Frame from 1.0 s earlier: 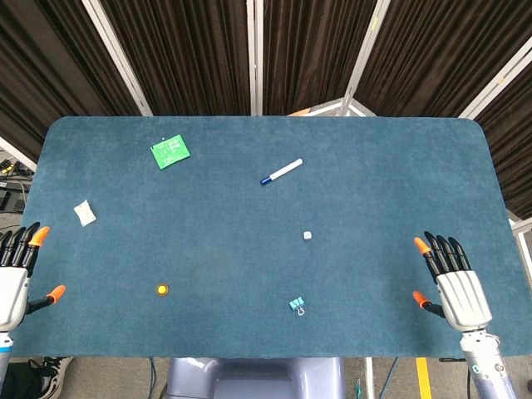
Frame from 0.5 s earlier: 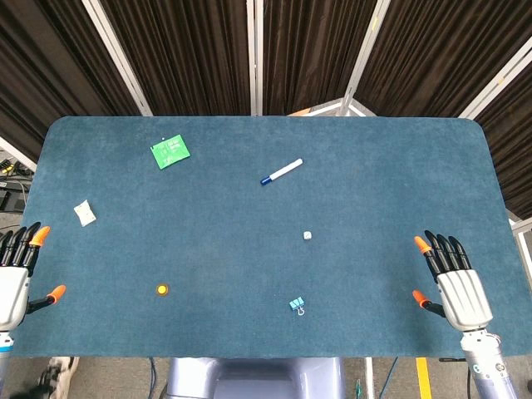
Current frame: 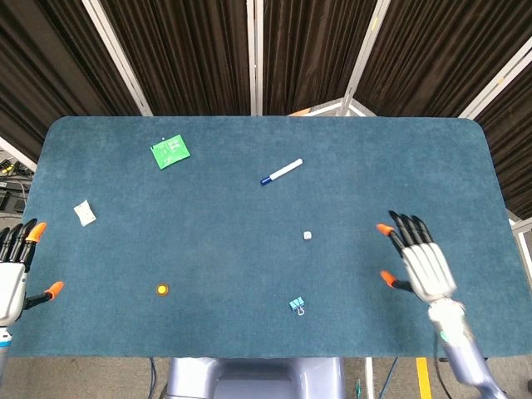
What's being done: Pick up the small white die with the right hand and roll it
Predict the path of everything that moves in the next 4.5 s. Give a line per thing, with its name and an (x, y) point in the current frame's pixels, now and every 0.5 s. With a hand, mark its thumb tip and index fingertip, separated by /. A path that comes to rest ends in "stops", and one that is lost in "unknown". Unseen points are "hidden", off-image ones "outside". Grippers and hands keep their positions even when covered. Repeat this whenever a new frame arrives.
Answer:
small white die: (308, 235) (308, 235) (308, 235) (308, 235) (308, 235) (304, 233) (321, 224) (340, 228) (347, 250) (355, 253)
left robot hand: (61, 283)/(44, 224) (58, 281)/(41, 222) (59, 280)/(41, 221) (61, 280)/(44, 220) (61, 279)/(45, 220) (62, 279)/(46, 219) (64, 280)/(48, 220) (68, 281)/(53, 220) (70, 281)/(55, 220) (71, 283)/(57, 223)
right robot hand: (382, 273)/(378, 226) (331, 250)/(326, 225) (313, 249)/(309, 226) (310, 246)/(307, 227) (309, 243)/(307, 230) (304, 239)/(303, 228) (322, 230)/(320, 219) (342, 229)/(339, 216) (357, 237)/(353, 211) (377, 255)/(374, 217)

